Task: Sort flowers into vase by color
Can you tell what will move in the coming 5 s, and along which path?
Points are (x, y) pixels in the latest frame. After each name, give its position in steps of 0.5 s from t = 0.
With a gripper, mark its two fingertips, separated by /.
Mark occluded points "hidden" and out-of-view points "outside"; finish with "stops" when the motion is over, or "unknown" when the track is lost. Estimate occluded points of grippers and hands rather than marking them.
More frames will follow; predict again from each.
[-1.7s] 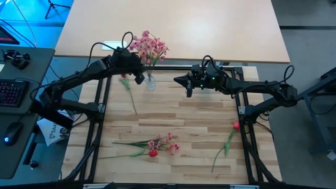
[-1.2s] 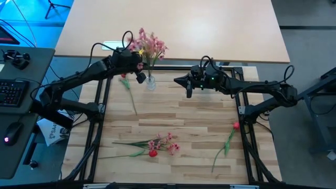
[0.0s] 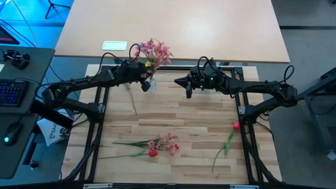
pink flower sprig: (152, 144) (152, 144) (152, 144) (152, 144) (152, 144) (152, 144) (152, 144) (153, 135) (148, 97) (133, 55) (129, 52)
robot's left gripper: (151, 74)/(151, 75) (144, 74)/(147, 79) (137, 85)/(140, 91) (131, 134)/(131, 140) (134, 144)/(133, 151) (135, 141)/(134, 147) (137, 141)/(136, 147) (138, 142)/(138, 142) (143, 104)/(143, 104) (138, 73)/(138, 73) (134, 67)/(134, 67)
robot's right gripper: (174, 81)/(174, 81) (174, 81)/(174, 81) (182, 71)/(182, 71) (195, 67)/(195, 67) (192, 77)/(192, 77) (191, 80)/(191, 80) (191, 84)/(191, 84) (191, 84)/(191, 84) (193, 82)/(193, 82) stops

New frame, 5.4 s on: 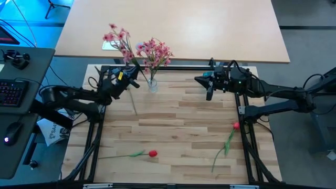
pink flower sprig: (127, 49) (126, 48) (132, 48) (136, 50) (140, 54) (145, 52) (146, 51) (146, 53) (147, 56) (149, 60) (150, 61)
robot's left gripper: (140, 66)/(140, 66) (139, 61)/(139, 61) (144, 62)/(144, 62) (146, 64)/(146, 64) (148, 66)/(149, 67) (149, 70)/(152, 74) (144, 68)/(148, 74) (148, 64)/(150, 67) (150, 69)/(150, 69) (147, 72)/(147, 72) (146, 73)/(147, 74)

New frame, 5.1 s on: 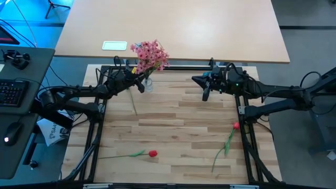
robot's left gripper: (146, 73)/(147, 74) (137, 71)/(142, 76) (126, 90)/(131, 93) (123, 91)/(129, 91) (125, 91)/(131, 90) (131, 88)/(133, 88) (132, 87)/(134, 87) (132, 88)/(137, 87) (131, 89)/(136, 88) (133, 90)/(133, 90) (131, 95)/(131, 95)
robot's right gripper: (192, 78)/(192, 78) (192, 78)/(192, 78) (192, 78)/(192, 78) (192, 79)/(192, 79) (192, 80)/(192, 80) (192, 81)/(192, 81) (193, 82)/(193, 82) (193, 82)/(193, 82) (193, 83)/(193, 83) (193, 85)/(193, 85) (192, 87)/(192, 87)

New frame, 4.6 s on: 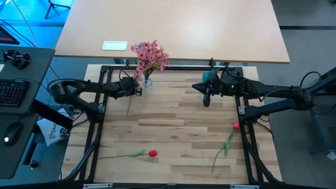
red tulip: (132, 91) (132, 99) (138, 119) (163, 102) (180, 89) (180, 87) (179, 85) (180, 86) (187, 83) (200, 72) (212, 60)
robot's left gripper: (132, 92)/(132, 92) (130, 100)/(130, 100) (136, 121)/(136, 121) (161, 105)/(161, 105) (179, 92)/(179, 92) (178, 89)/(178, 89) (178, 87)/(178, 87) (178, 88)/(178, 88) (171, 82)/(172, 85) (155, 91)/(157, 95) (151, 92)/(153, 96)
robot's right gripper: (192, 86)/(192, 86) (192, 86)/(192, 86) (192, 89)/(192, 89) (206, 100)/(206, 100) (189, 98)/(189, 96) (180, 94)/(180, 87) (177, 90)/(177, 85) (176, 88)/(176, 86) (183, 83)/(183, 83) (208, 69)/(208, 69) (217, 51)/(217, 51)

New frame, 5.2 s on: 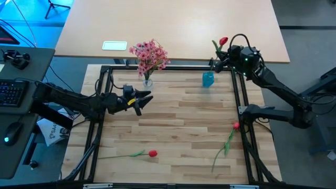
red tulip: (217, 56) (214, 60) (209, 63) (206, 63) stops
robot's left gripper: (151, 92)/(153, 96) (150, 92)/(152, 95) (151, 93)/(153, 97) (143, 87)/(145, 91) (143, 90)/(145, 94) (144, 93)/(146, 97) (145, 91)/(146, 95) stops
robot's right gripper: (216, 52)/(216, 52) (215, 55)/(216, 54) (212, 65)/(219, 60) (216, 98)/(218, 95) (218, 128)/(224, 124) (223, 145)/(231, 144) (223, 144)/(232, 145) (221, 148)/(230, 148) (216, 151)/(224, 151) (217, 150)/(225, 151) (223, 146)/(226, 146)

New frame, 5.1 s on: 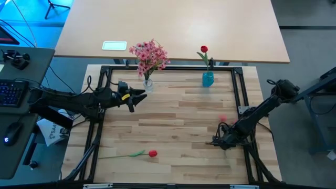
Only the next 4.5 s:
red tulip: (206, 62) (206, 62) (206, 62) (206, 62) (206, 62) (210, 63) (213, 66) (217, 69) (222, 69) (222, 72)
red tulip: (223, 140) (216, 134) (194, 114) (214, 82) (222, 63) (221, 60) (216, 60) (211, 59) stops
robot's left gripper: (145, 91)/(147, 94) (145, 91)/(147, 94) (145, 88)/(146, 91) (141, 79)/(141, 82) (140, 77)/(140, 80) (140, 77)/(140, 80) (140, 77)/(140, 80) (140, 77)/(140, 81) (141, 80)/(141, 83) (143, 84)/(143, 88)
robot's right gripper: (225, 146)/(226, 146) (220, 143)/(220, 143) (194, 129)/(194, 129) (202, 88)/(202, 88) (216, 64)/(216, 64) (214, 64)/(214, 64) (213, 66)/(213, 66) (211, 70)/(214, 68) (213, 78)/(220, 73) (213, 96)/(218, 92)

